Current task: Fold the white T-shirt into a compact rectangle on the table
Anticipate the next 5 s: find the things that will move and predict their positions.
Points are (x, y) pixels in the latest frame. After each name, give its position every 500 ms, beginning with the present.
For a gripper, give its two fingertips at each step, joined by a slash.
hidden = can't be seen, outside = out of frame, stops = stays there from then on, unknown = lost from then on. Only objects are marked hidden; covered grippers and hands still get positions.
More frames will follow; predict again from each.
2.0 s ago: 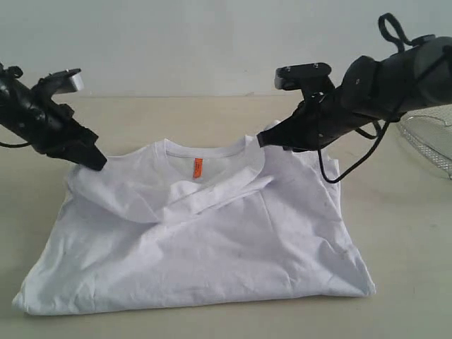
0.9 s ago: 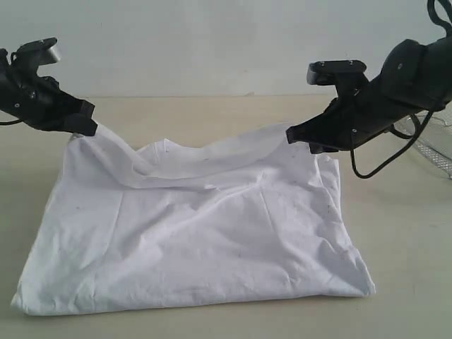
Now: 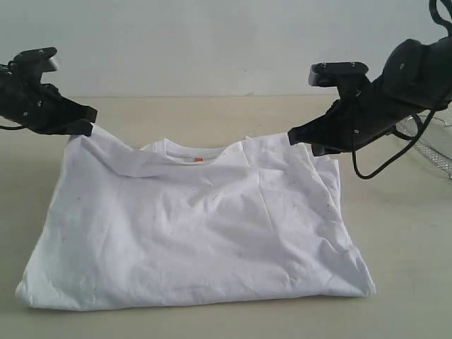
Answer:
robot's left gripper: (86, 131)/(88, 131) (77, 131)/(97, 131) (125, 155)/(127, 155) (152, 171)/(153, 172) (149, 125)/(151, 126) (141, 124)/(143, 125) (136, 161)/(138, 161) (132, 172)/(134, 173) (114, 179)/(116, 179) (124, 159)/(126, 160) (113, 150)/(116, 150)
robot's right gripper: (313, 151)/(313, 151) (313, 154)/(313, 154) (313, 154)/(313, 154) (313, 155)/(313, 155) (313, 158)/(313, 158) (290, 154)/(290, 154) (284, 157)/(284, 157) (297, 164)/(297, 164) (315, 160)/(315, 160) (280, 143)/(280, 143) (261, 171)/(261, 171)

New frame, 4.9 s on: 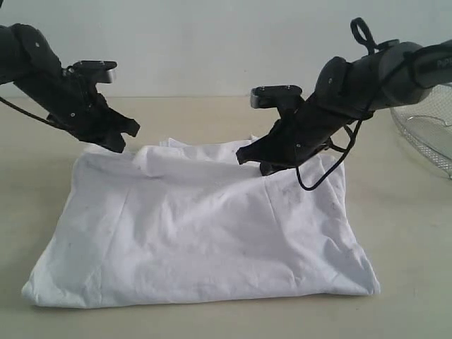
white T-shirt: (201, 227) (200, 226) (199, 225) (190, 221) (186, 220) (186, 220) (186, 220) (187, 220) (188, 224) (195, 242) (191, 252)
robot's left gripper: (119, 147)/(122, 148) (99, 164)/(101, 165) (102, 159)/(104, 159) (77, 153)/(79, 153) (71, 137)/(74, 137) (91, 196)/(94, 195) (101, 229)/(103, 229) (104, 273)/(107, 273) (104, 284)/(106, 283) (101, 299)/(104, 298) (85, 321)/(88, 321)
robot's right gripper: (261, 170)/(261, 170) (261, 172)/(261, 172) (261, 175)/(261, 175) (265, 179)/(265, 179) (266, 172)/(266, 172) (293, 190)/(293, 190) (309, 238)/(310, 238) (310, 261)/(310, 261) (314, 268)/(314, 268) (332, 288)/(332, 288) (342, 301)/(342, 301)

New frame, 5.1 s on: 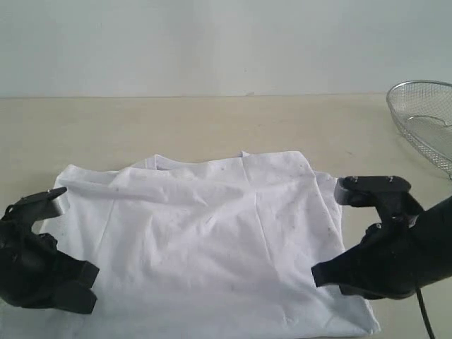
white T-shirt: (189, 254) (189, 254) (189, 254) (189, 254) (189, 254) (188, 254) (184, 254) (186, 254) (196, 252) (190, 251) (179, 248)
robot's left gripper: (93, 305)/(95, 305) (111, 231)/(113, 231) (100, 243)/(127, 244) (95, 238)/(123, 239) (90, 236)/(118, 238) (86, 255)/(115, 256) (87, 255)/(116, 257) (87, 255)/(116, 257) (95, 248)/(123, 249) (94, 225)/(121, 226) (92, 207)/(119, 208)
robot's right gripper: (339, 285)/(339, 285) (337, 212)/(373, 216) (314, 231)/(344, 240) (317, 228)/(344, 239) (304, 230)/(329, 245) (298, 229)/(322, 244) (283, 244)/(297, 252) (300, 244)/(301, 244) (316, 233)/(317, 234) (316, 206)/(317, 207) (287, 207)/(288, 208)

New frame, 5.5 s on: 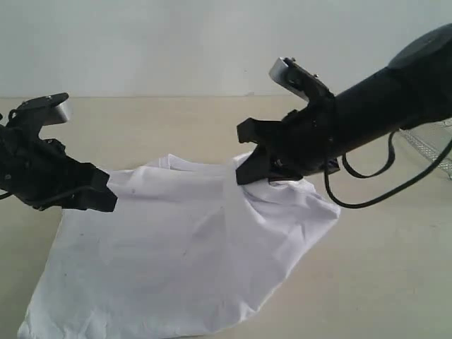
white T-shirt: (168, 246) (148, 251) (134, 254) (126, 254) stops
robot's left gripper: (90, 203)/(116, 205) (24, 167)/(58, 171) (10, 166)/(45, 169) (9, 170)/(44, 174) (8, 174)/(43, 177) (7, 176)/(43, 180) (7, 178)/(42, 182) (5, 177)/(44, 181) (85, 182)/(115, 189) (161, 182)/(185, 204) (160, 199)/(186, 228)
robot's right gripper: (236, 177)/(237, 178) (187, 193)/(188, 193) (149, 190)/(150, 190) (103, 220)/(105, 220) (84, 247)/(113, 242) (91, 245)/(129, 241) (116, 228)/(154, 222) (151, 213)/(189, 208) (242, 210)/(276, 207) (259, 215)/(292, 211) (259, 215)/(292, 210)

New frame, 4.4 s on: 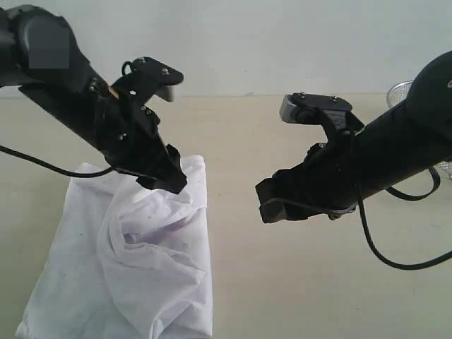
robot's left gripper: (162, 172)/(186, 191) (159, 201)/(185, 228) (155, 204)/(177, 230) (154, 199)/(156, 201) (96, 180)/(98, 182) (84, 189)/(98, 195) (62, 170)/(86, 181) (36, 164)/(45, 169) (145, 175)/(148, 176) (150, 251)/(153, 252) (100, 275)/(103, 277)

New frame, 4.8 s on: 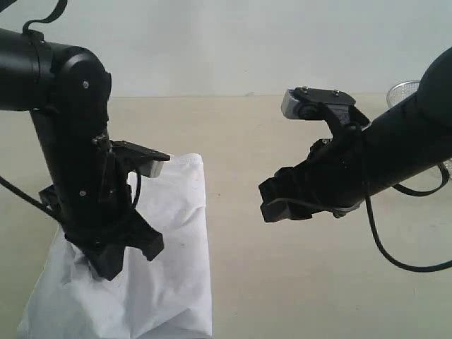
robot's left gripper: (117, 274)/(120, 276) (63, 298)/(66, 300) (34, 313)/(37, 315) (91, 284)/(95, 286) (102, 308)/(106, 310) (67, 312)/(70, 314) (45, 293)/(49, 295) (39, 322)/(77, 328) (42, 319)/(91, 325) (64, 328)/(91, 329) (69, 315)/(73, 315)

